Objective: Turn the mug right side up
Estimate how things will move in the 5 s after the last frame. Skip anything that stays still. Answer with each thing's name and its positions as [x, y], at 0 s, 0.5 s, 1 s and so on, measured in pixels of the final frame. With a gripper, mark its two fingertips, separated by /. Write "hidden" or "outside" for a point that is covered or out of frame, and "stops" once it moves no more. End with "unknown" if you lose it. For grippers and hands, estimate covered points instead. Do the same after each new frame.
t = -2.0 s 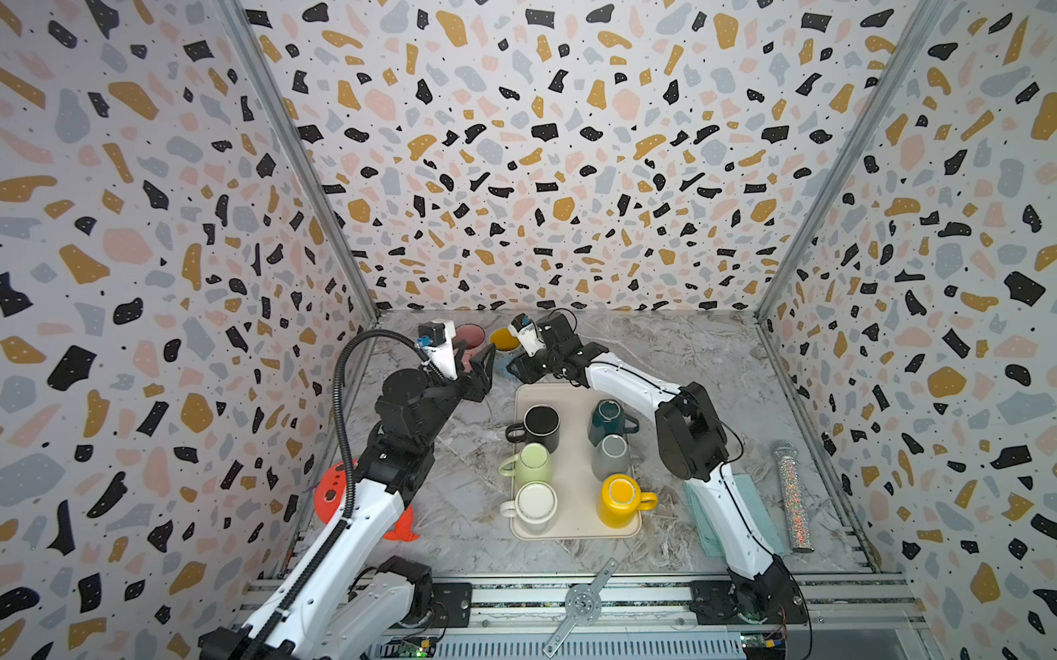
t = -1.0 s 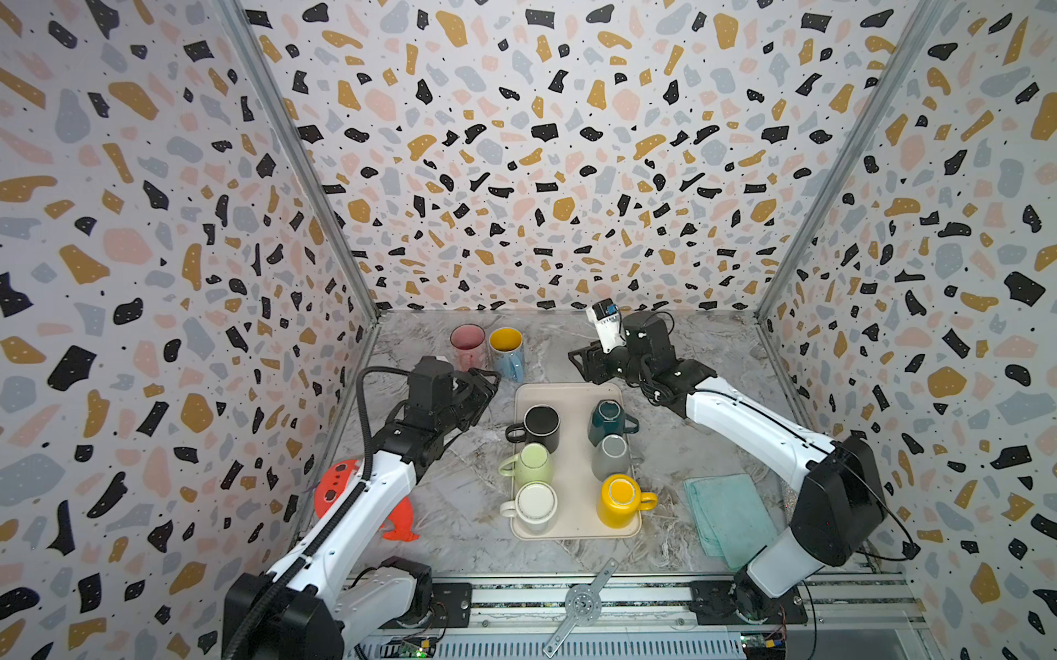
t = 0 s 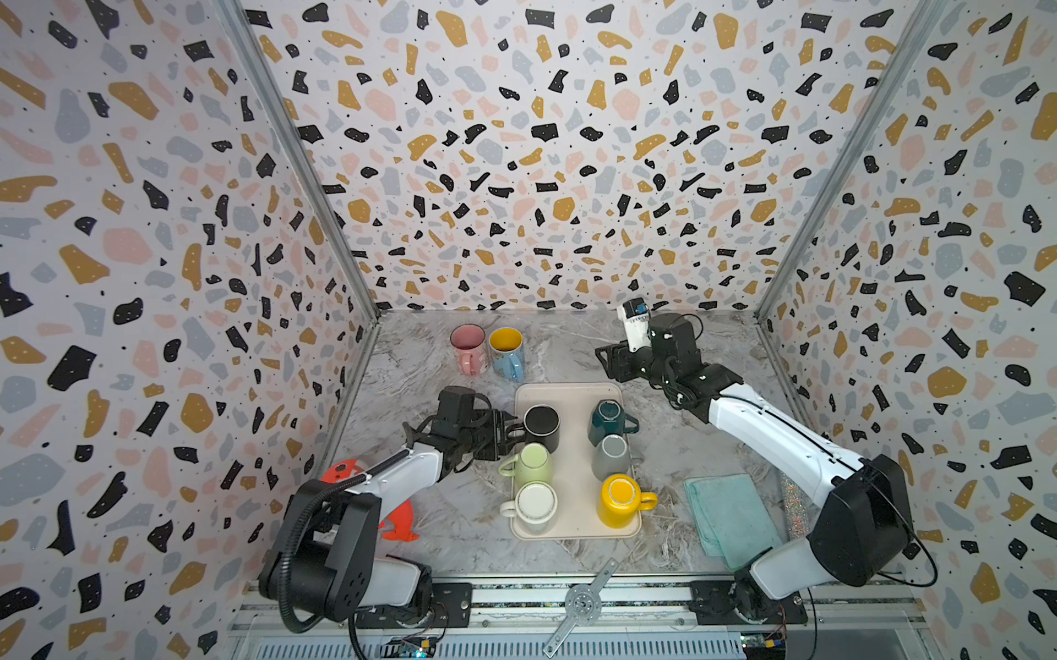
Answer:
black mug: [540, 429] [540, 429] [545, 428] [545, 405] [530, 377] [512, 361] [503, 366] [494, 371] [498, 380] [508, 382] [516, 381]
robot's left gripper: [517, 439]/[516, 419] [521, 437]/[521, 422] [528, 424]/[528, 418] [529, 400]/[529, 394] [519, 367]/[521, 363] [507, 353]/[512, 352] [529, 374]/[536, 376] [513, 369]/[519, 370] [520, 375]/[526, 376] [535, 384]/[539, 386] [543, 384]/[547, 386]
robot's right gripper: [596, 351]/[619, 345] [599, 350]/[622, 345] [600, 354]/[622, 349] [601, 353]/[623, 349] [599, 358]/[620, 353] [601, 356]/[615, 352] [601, 356]/[611, 352] [587, 336]/[598, 329] [560, 318]/[571, 303] [554, 338]/[559, 320] [551, 361]/[553, 347]

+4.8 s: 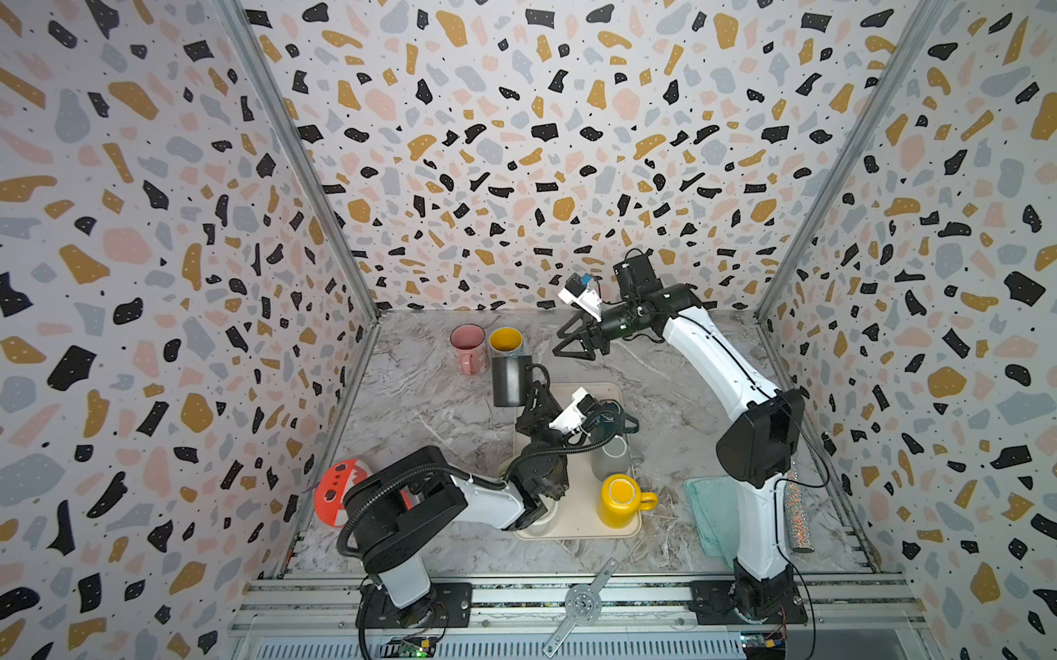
black mug: [514, 381] [518, 380] [523, 380] [526, 381] [528, 384] [530, 388] [531, 386] [534, 378] [538, 370] [543, 361] [557, 348]
robot's left gripper: [540, 383]/[544, 386] [546, 385]/[550, 387] [552, 386]/[555, 389] [553, 388]/[556, 391] [555, 390]/[557, 393] [560, 396]/[561, 399] [562, 391]/[563, 394] [560, 384]/[563, 390] [559, 377]/[564, 387] [557, 372]/[563, 383] [550, 362]/[560, 372]
robot's right gripper: [552, 353]/[556, 337] [551, 364]/[549, 352] [550, 371]/[549, 361] [546, 373]/[548, 369] [547, 378]/[549, 375] [549, 385]/[550, 384] [551, 381]/[552, 380] [551, 378]/[552, 377] [556, 375]/[557, 374] [563, 360]/[564, 360] [590, 334]/[592, 334]

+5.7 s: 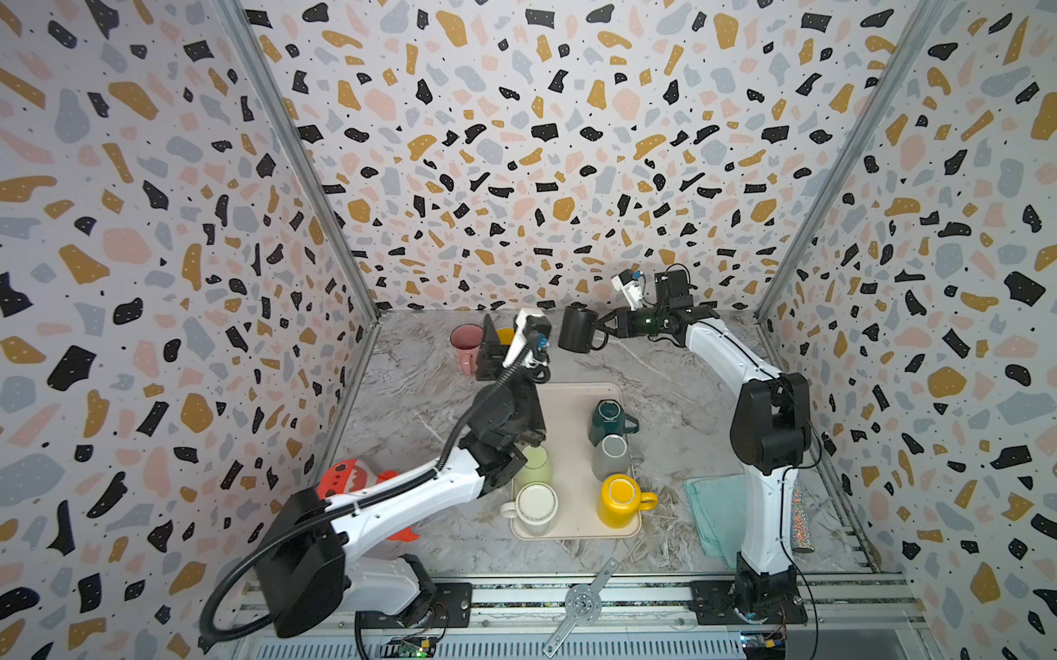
black mug: [580, 328] [568, 336] [557, 343] [547, 350] [543, 350] [542, 353] stops
robot's left gripper: [490, 316]/[517, 318] [458, 304]/[487, 303] [464, 311]/[490, 310] [464, 313]/[490, 312] [462, 317]/[488, 317] [456, 319]/[483, 318] [453, 319]/[479, 318] stops
robot's right gripper: [592, 324]/[595, 324] [563, 341]/[567, 340] [557, 342]/[561, 340] [551, 347]/[555, 345] [549, 349]/[553, 347] [549, 355]/[553, 352] [548, 357]/[553, 355] [549, 364]/[553, 362] [545, 383]/[554, 379] [541, 384]/[551, 381] [537, 370]/[547, 368]

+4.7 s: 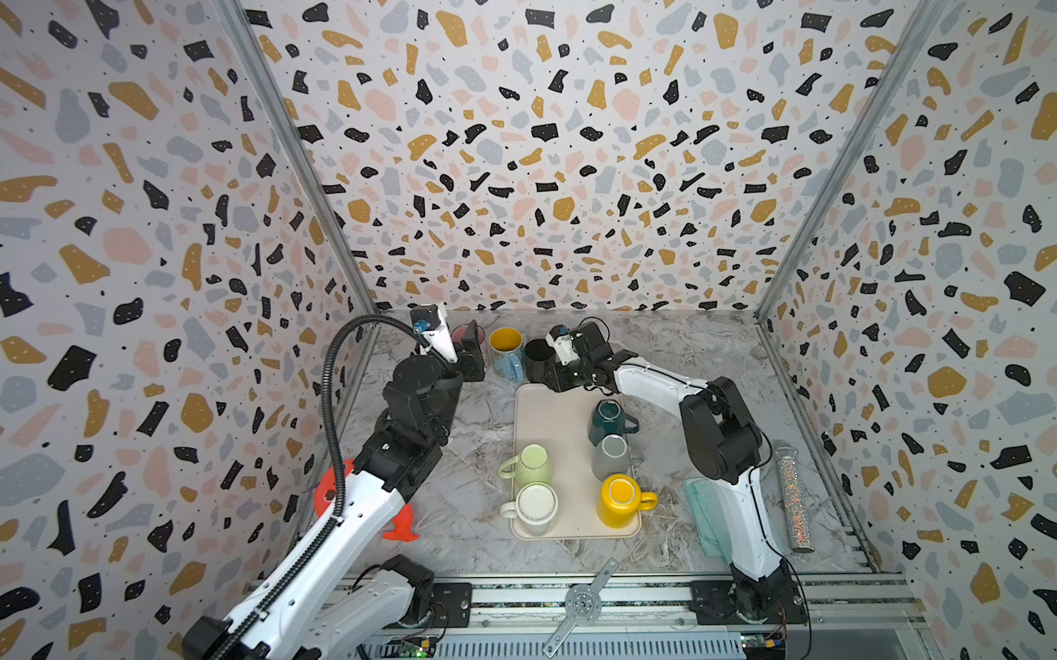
robot's left gripper: [447, 324]/[473, 322] [446, 325]/[472, 323] [443, 327]/[470, 325] [438, 334]/[465, 330] [438, 344]/[465, 338] [432, 345]/[459, 339] [429, 346]/[455, 339] [424, 347]/[450, 339] [420, 347]/[445, 339] stops
robot's right gripper: [540, 381]/[550, 377] [538, 373]/[551, 369] [577, 356]/[595, 353] [632, 390]/[644, 403] [642, 428]/[646, 449] [639, 418]/[641, 437] [636, 410]/[636, 428] [627, 408]/[629, 426] [622, 408]/[623, 423] [616, 403]/[616, 410] [605, 385]/[605, 388]

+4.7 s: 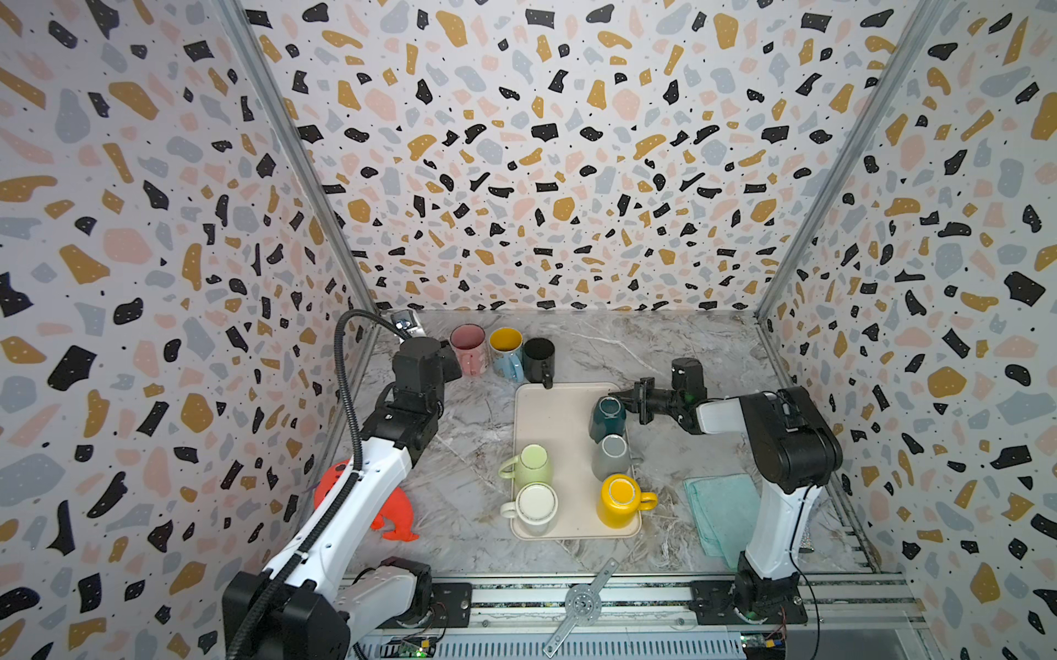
dark teal mug: [608, 419] [601, 404] [591, 380] [596, 374] [602, 369] [604, 364] [604, 356] stops
robot's left gripper: [417, 348]/[442, 340] [418, 349]/[443, 341] [433, 341]/[456, 335] [460, 315]/[482, 311] [501, 306]/[524, 312] [536, 324]/[557, 339] [562, 347]/[580, 367] [561, 353]/[578, 373] [566, 356]/[580, 372] [576, 366]/[578, 368] [575, 365]/[578, 369]
robot's right gripper: [610, 395]/[610, 398] [601, 376]/[601, 379] [589, 350]/[589, 353] [570, 348]/[572, 348] [572, 387]/[574, 385] [578, 379]/[579, 376] [576, 371]/[577, 369] stops

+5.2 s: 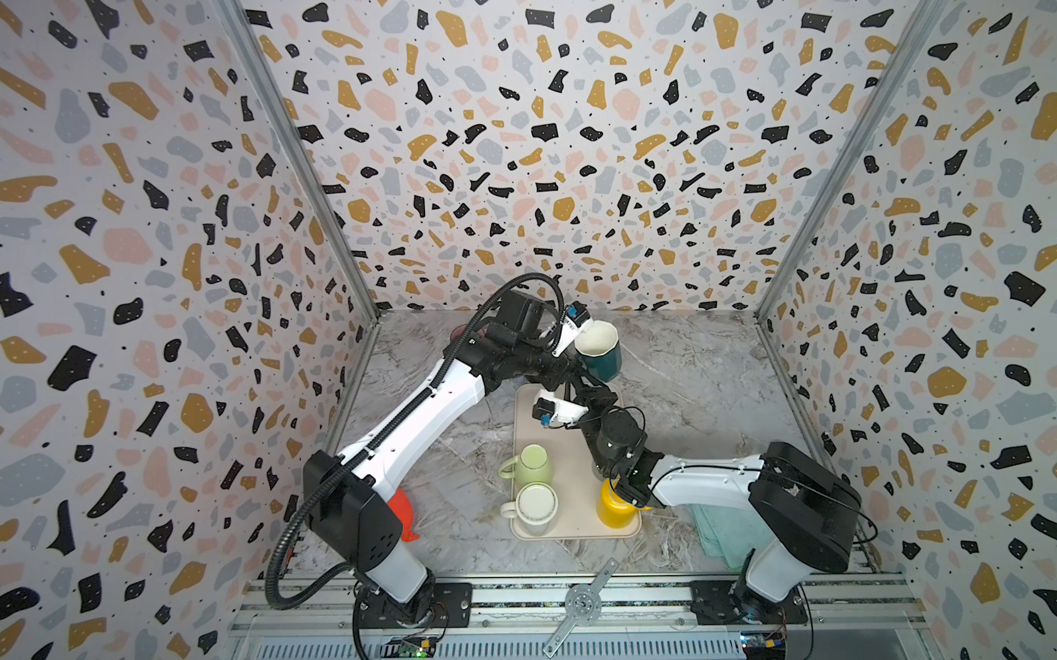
dark teal mug: [598, 351] [586, 353] [578, 351] stops
robot's left gripper: [576, 361]/[579, 365] [570, 365]/[574, 368] [568, 357]/[572, 359] [565, 358]/[569, 359] [567, 357]/[571, 359] [566, 359]/[570, 361] [565, 360]/[569, 361] [564, 360]/[569, 361] [564, 360]/[569, 361] [559, 356]/[572, 359] [554, 355]/[568, 358]
robot's right gripper: [570, 375]/[578, 364] [604, 366]/[622, 355] [631, 368]/[657, 358] [636, 372]/[662, 362] [637, 374]/[664, 364] [636, 376]/[664, 366] [634, 378]/[662, 367] [631, 380]/[658, 369] stops

